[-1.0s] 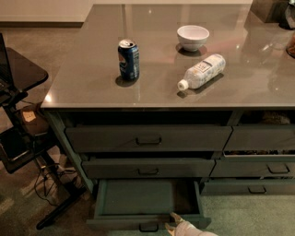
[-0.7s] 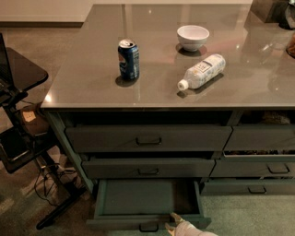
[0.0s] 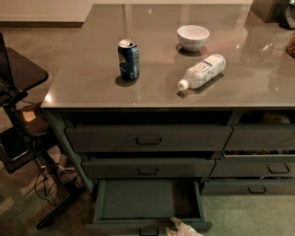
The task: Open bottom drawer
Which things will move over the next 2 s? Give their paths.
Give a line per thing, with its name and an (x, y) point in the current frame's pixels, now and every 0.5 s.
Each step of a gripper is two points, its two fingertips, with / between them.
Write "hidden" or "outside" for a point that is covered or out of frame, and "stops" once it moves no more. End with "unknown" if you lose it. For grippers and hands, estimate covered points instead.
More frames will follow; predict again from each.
robot gripper: (166, 228)/(172, 218) (169, 233)/(171, 228) (169, 233)/(171, 229) (169, 234)/(171, 227) (170, 234)/(174, 224)

